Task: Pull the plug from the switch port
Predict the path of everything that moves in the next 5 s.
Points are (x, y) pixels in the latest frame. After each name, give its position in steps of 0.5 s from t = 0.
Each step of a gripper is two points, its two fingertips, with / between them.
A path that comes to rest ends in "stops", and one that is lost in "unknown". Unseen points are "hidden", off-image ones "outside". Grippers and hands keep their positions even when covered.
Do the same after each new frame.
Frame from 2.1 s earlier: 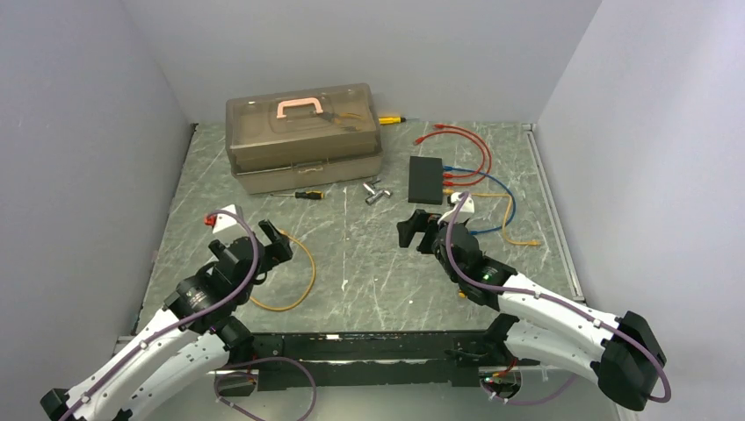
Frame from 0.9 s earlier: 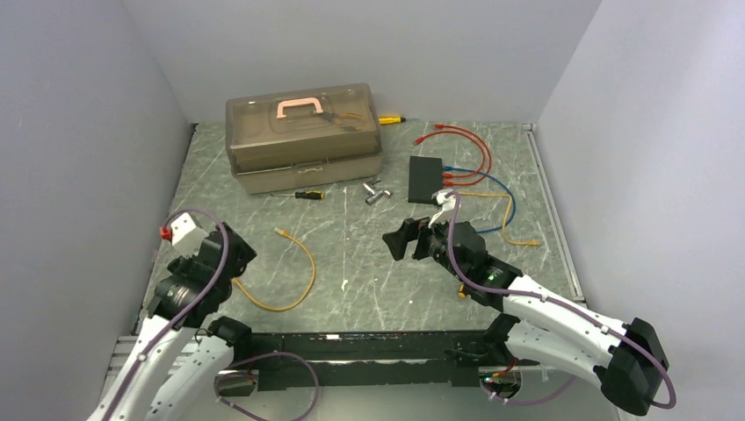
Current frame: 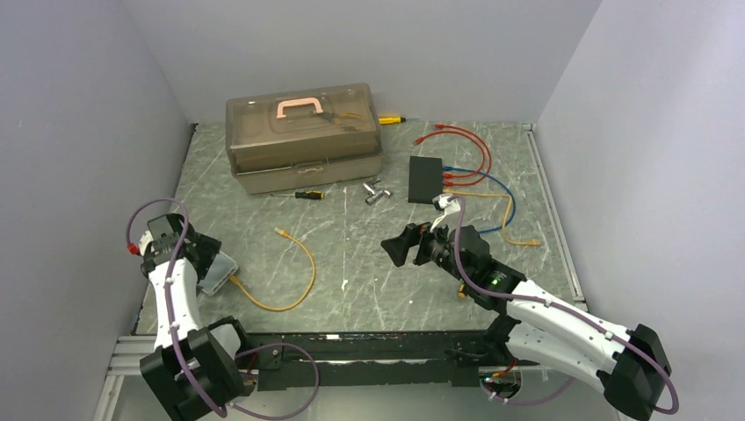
small white network switch: (218, 274) (218, 274) (218, 274) (225, 266) (249, 249) (253, 249) (253, 249) (259, 257) (275, 273) (290, 284) (290, 284)
short yellow ethernet cable: (281, 277) (281, 277) (281, 277) (286, 275) (303, 271) (309, 272) (309, 272) (316, 276) (332, 284) (346, 293) (346, 293)
robot's left gripper: (200, 286)/(216, 254) (202, 293)/(216, 260) (203, 300)/(217, 268) (209, 284)/(223, 257) (234, 266)/(253, 243) (228, 247)/(252, 222) (237, 239)/(255, 222) (241, 249)/(257, 233) (275, 256)/(290, 241) (284, 256)/(303, 240) (267, 261)/(289, 246)
robot's right gripper: (383, 242)/(409, 233) (383, 242)/(409, 234) (380, 247)/(405, 238) (380, 246)/(406, 237) (384, 242)/(410, 234) (391, 244)/(417, 236) (398, 247)/(423, 238) (395, 251)/(421, 242) (392, 253)/(417, 244) (393, 248)/(419, 240) (378, 256)/(402, 245)

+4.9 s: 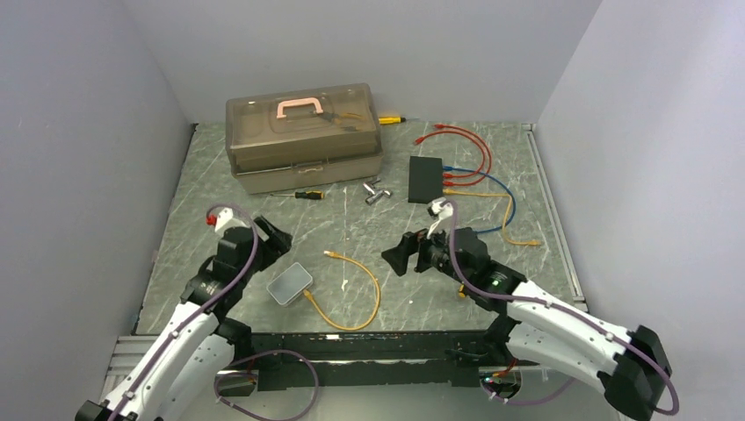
small white network switch: (290, 284) (290, 284) (290, 284) (290, 283) (296, 280) (310, 272) (325, 264) (338, 260) stops
short yellow ethernet cable: (346, 293) (346, 293) (346, 293) (346, 293) (350, 292) (361, 289) (375, 287) (387, 284) stops
robot's left gripper: (267, 251)/(289, 236) (267, 276)/(287, 261) (261, 286)/(280, 269) (265, 296)/(282, 279) (275, 290)/(290, 275) (287, 282)/(300, 267) (304, 273)/(319, 260) (321, 265)/(339, 255) (310, 237)/(330, 228) (322, 245)/(337, 240) (318, 246)/(334, 241)
robot's right gripper: (383, 253)/(409, 241) (330, 264)/(351, 250) (304, 270)/(321, 261) (297, 272)/(309, 267) (312, 278)/(323, 272) (330, 260)/(341, 256) (345, 260)/(360, 253) (361, 262)/(377, 254) (368, 259)/(382, 256) (354, 261)/(364, 263) (353, 263)/(362, 269)

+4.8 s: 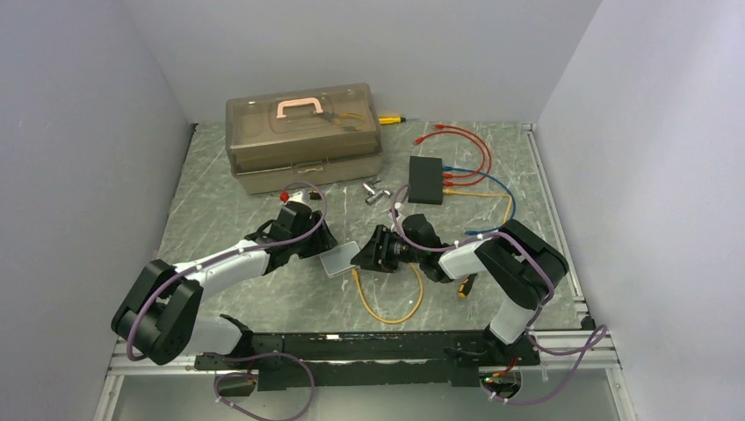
robot's left gripper: (320, 247)/(336, 242) (322, 247)/(338, 243) (321, 251)/(337, 248) (317, 253)/(333, 249) (303, 261)/(320, 256) (315, 250)/(331, 247) stops

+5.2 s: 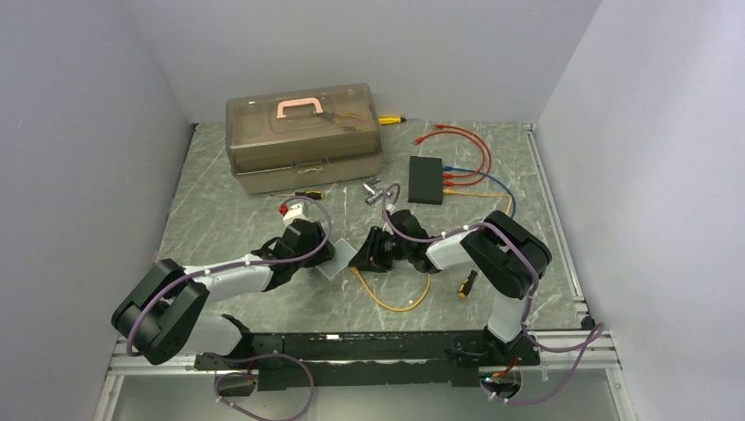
robot's left gripper: (319, 253)/(334, 249) (320, 253)/(334, 248) (321, 252)/(335, 248) (316, 253)/(335, 249) (308, 262)/(338, 262) (310, 263)/(340, 269) (310, 264)/(339, 270) (309, 264)/(339, 270) (310, 265)/(340, 270) (310, 264)/(340, 269) (315, 256)/(346, 259)
robot's right gripper: (350, 264)/(355, 267) (351, 265)/(355, 267) (351, 266)/(354, 267) (351, 266)/(354, 267) (351, 265)/(353, 266) (351, 265)/(353, 266) (351, 265)/(353, 265) (351, 266)/(353, 266) (352, 267)/(354, 267) (354, 273)/(356, 273) (356, 264)/(371, 265)

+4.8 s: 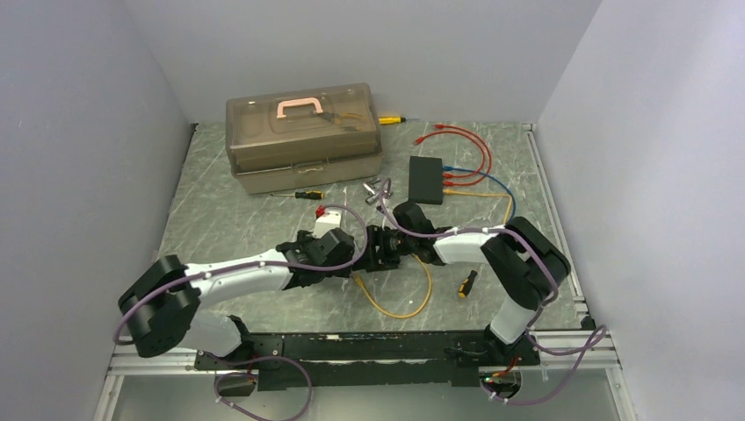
short yellow ethernet cable: (395, 281) (395, 281) (391, 264) (387, 245) (381, 235) (377, 235) (361, 230) (273, 198) (230, 201) (216, 227) (203, 242)
robot's left gripper: (313, 260)/(344, 263) (295, 257)/(327, 253) (282, 270)/(311, 261) (298, 254)/(325, 251) (343, 233)/(361, 255) (363, 233)/(378, 253) (372, 241)/(372, 241) (303, 199)/(303, 199) (227, 180)/(227, 180) (215, 207)/(215, 207) (209, 232)/(211, 230)
robot's right gripper: (354, 268)/(366, 269) (360, 289)/(375, 280) (366, 288)/(372, 284) (370, 258)/(371, 258) (366, 218)/(367, 218) (356, 219)/(357, 219) (359, 219)/(361, 219) (379, 227)/(401, 220) (390, 236)/(413, 226) (391, 244)/(413, 234) (391, 247)/(413, 237)

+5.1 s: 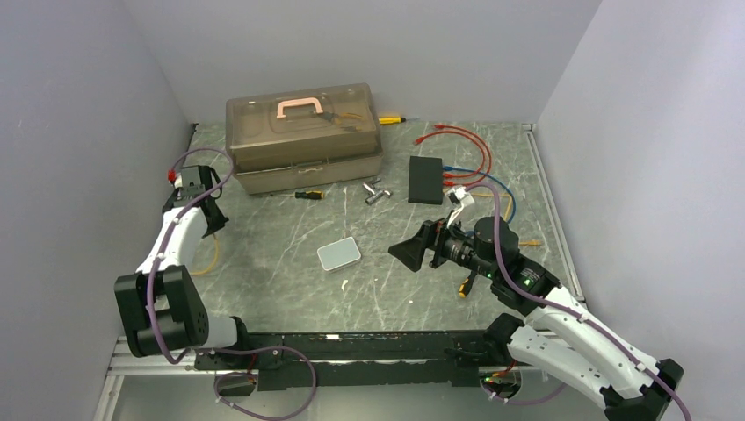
small white network switch: (339, 254) (339, 254) (339, 254) (339, 254) (339, 254) (339, 253) (340, 244) (342, 235) (342, 224) (342, 217) (341, 209)
robot's left gripper: (210, 232)/(213, 230) (205, 241)/(229, 226) (200, 218)/(231, 197) (290, 265)/(318, 257) (301, 265)/(326, 255) (314, 260)/(331, 253) (324, 257)/(332, 254) (325, 240)/(333, 237) (322, 220)/(331, 216) (323, 209)/(332, 205) (323, 208)/(332, 203)
robot's right gripper: (391, 248)/(413, 238) (392, 248)/(414, 238) (390, 248)/(413, 238) (365, 248)/(389, 242) (347, 244)/(369, 240) (351, 246)/(366, 244) (354, 249)/(363, 248) (357, 241)/(362, 241) (354, 218)/(359, 220) (354, 208)/(360, 210) (354, 203)/(359, 205)

